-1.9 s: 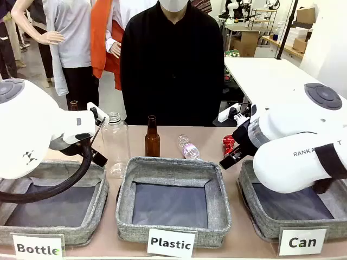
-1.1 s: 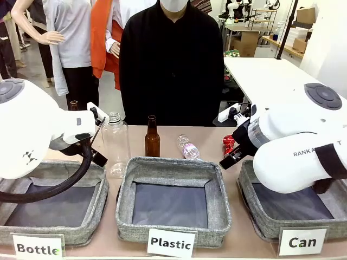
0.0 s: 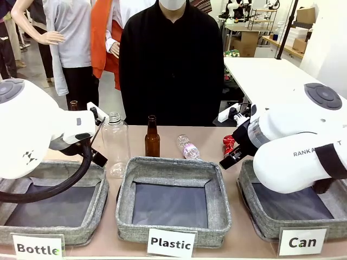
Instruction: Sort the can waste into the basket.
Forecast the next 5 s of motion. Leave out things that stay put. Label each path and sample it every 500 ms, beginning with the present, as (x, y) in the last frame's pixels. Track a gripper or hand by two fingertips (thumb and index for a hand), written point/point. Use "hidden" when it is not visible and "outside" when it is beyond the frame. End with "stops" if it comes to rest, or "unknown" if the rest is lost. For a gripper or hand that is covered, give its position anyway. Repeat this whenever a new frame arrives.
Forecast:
large clear plastic bottle: (116, 145) (116, 145) (116, 145) (116, 145) (116, 145) (116, 145) (116, 145) (116, 145) (116, 142) (127, 132) (168, 152)
hand on the left: outside outside outside outside outside outside (143, 111)/(137, 117) (129, 124)/(102, 126) (134, 139)/(100, 132) (141, 130)/(113, 128) (171, 142)/(163, 161)
robot's left gripper: (104, 165)/(85, 152) (106, 165)/(87, 152) (70, 137)/(56, 128) outside outside outside outside stops
robot's right gripper: (240, 152)/(222, 165) (241, 143)/(221, 153) (292, 131)/(276, 121) outside outside outside outside outside/(322, 120) (316, 131)/(286, 127) (313, 130)/(284, 126) (283, 135)/(259, 131)

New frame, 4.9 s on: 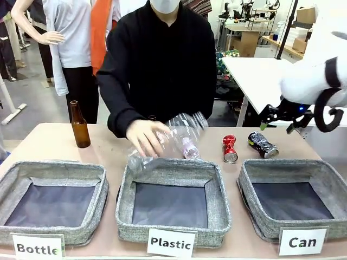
large clear plastic bottle: (167, 142) (173, 191) stops
brown glass bottle: (152, 140) (152, 140) (152, 140) (152, 140) (152, 140) (152, 140) (152, 140) (152, 140) (152, 140) (132, 156) (106, 177)
crushed black can: (263, 145) (263, 145) (263, 145) (262, 145) (262, 145) (273, 138) (297, 142) (321, 164) (329, 170) (324, 180) (316, 190)
hand on the left: (170, 132)/(162, 153) (178, 185)/(171, 193) (125, 107)/(123, 112) outside outside outside outside (149, 122)/(140, 126) (159, 144)/(146, 148) (141, 160)/(125, 165) (115, 173)/(98, 180)
robot's right gripper: (288, 133)/(263, 129) (273, 144)/(251, 140) (269, 146)/(248, 143) (262, 148)/(257, 148) (265, 148)/(255, 147) (267, 144)/(257, 143) (298, 135)/(288, 136) (322, 172)/(323, 178) (329, 169)/(337, 182) (324, 167)/(332, 180) (319, 163)/(327, 178)

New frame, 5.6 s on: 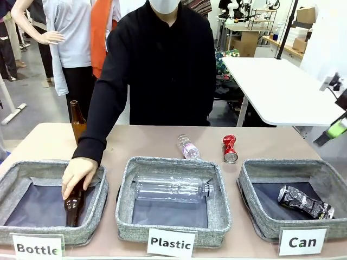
small plastic bottle with blue cap: (189, 149) (189, 149) (189, 149) (189, 149) (189, 149) (189, 149) (189, 148) (192, 146) (190, 150) (170, 175) (169, 210)
hand on the left: (85, 189)/(65, 198) (102, 158)/(88, 165) (120, 126)/(111, 132) (134, 101)/(130, 106) (137, 101)/(133, 106) (140, 100)/(137, 106) (141, 100)/(139, 106) (138, 101)/(135, 106) (135, 101)/(132, 106) (128, 100)/(125, 105) (123, 98)/(120, 103)
hand on the right: outside outside outside outside outside outside (182, 122)/(185, 126) (182, 132)/(189, 133) (181, 141)/(190, 141) (173, 155)/(172, 162) (165, 180)/(163, 186)
robot's right gripper: (319, 146)/(332, 134) (322, 126)/(345, 99) (326, 129)/outside (327, 130)/outside (327, 130)/outside (327, 130)/outside (327, 130)/outside (287, 126)/(288, 102) (239, 124)/(225, 105) (314, 116)/(309, 88) outside

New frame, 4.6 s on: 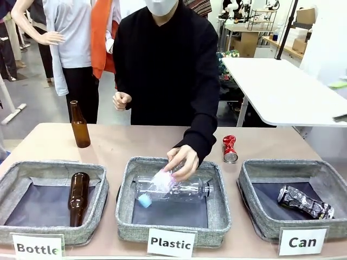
brown glass bottle: (80, 126) (80, 126) (80, 126) (80, 126) (80, 126) (80, 126) (80, 126) (77, 124) (65, 123) (50, 143) (47, 185)
small plastic bottle with blue cap: (162, 184) (171, 216) (177, 218) stops
hand on the left: (126, 100)/(124, 105) (122, 98)/(119, 103) (126, 101)/(123, 106) (125, 101)/(122, 106) (124, 101)/(122, 106) (118, 102)/(113, 106) (87, 106)/(71, 107) (78, 115)/(61, 115) (67, 117)/(56, 121) (59, 139)/(43, 143) (57, 186)/(37, 193)
hand on the right: (169, 159)/(164, 171) (164, 185)/(163, 190) (164, 96)/(164, 101) outside outside outside outside outside outside outside outside
robot's right gripper: (339, 122)/(339, 91) outside outside (301, 114)/(296, 86) (259, 130)/(238, 114) (250, 138)/(227, 130) (247, 144)/(225, 138) (247, 144)/(225, 139) (239, 151)/(218, 145) (233, 152)/(222, 148) (232, 152)/(223, 149)

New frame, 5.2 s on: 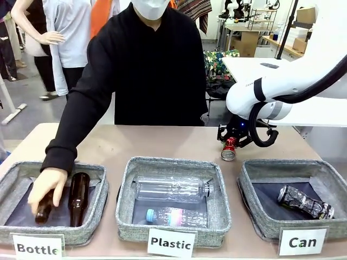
crushed red can: (230, 147) (230, 147) (242, 143) (272, 133) (310, 154) (333, 175) (343, 176) (339, 171) (328, 199) (309, 208) (288, 211)
hand on the left: (56, 205)/(34, 212) (66, 146)/(58, 155) (72, 111)/(73, 121) outside outside outside outside outside outside outside outside
robot's left gripper: outside outside outside outside (13, 140)/(14, 172) (10, 141)/(12, 173) stops
robot's right gripper: (230, 152)/(224, 150) (229, 152)/(223, 150) (229, 148)/(224, 145) (257, 129)/(251, 125) (323, 171)/(316, 167) (340, 188)/(338, 189) outside (344, 179)/outside (342, 171)/outside (338, 166)/outside (304, 165)/(303, 157)

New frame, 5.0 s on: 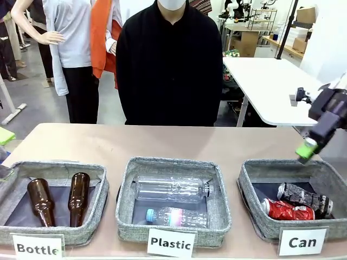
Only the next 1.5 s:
robot's right gripper: (304, 165)/(303, 157) (281, 127)/(283, 99) (281, 116)/(287, 87) (281, 120)/(287, 90)

